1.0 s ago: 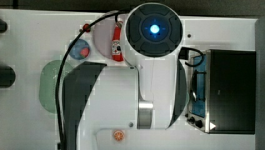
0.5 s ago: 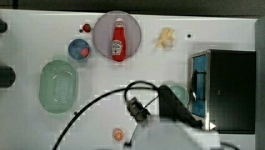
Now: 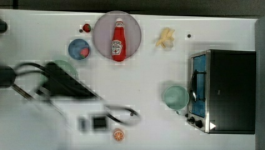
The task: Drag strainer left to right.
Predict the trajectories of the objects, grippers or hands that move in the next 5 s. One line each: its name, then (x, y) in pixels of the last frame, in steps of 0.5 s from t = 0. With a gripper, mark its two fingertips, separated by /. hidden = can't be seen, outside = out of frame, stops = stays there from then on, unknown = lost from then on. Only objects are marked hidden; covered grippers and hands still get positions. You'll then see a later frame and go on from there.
green oval strainer: (58, 87) (58, 87) (59, 87) (59, 86) (64, 87) (66, 87) (78, 89) (99, 85) (118, 84) (133, 84) (145, 85)
gripper: (98, 110)/(70, 88) (53, 109)/(38, 92) (47, 104)/(41, 85) (55, 101)/(54, 83) (76, 101)/(76, 85) (77, 98)/(78, 81) (92, 102)/(92, 86) (110, 99)/(112, 82) (131, 96)/(132, 79) (148, 97)/(149, 81) (155, 97)/(154, 81)

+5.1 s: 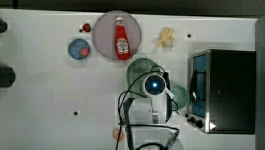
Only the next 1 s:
gripper: (154, 99)/(153, 83) (151, 94)/(145, 76) (146, 93)/(135, 69)

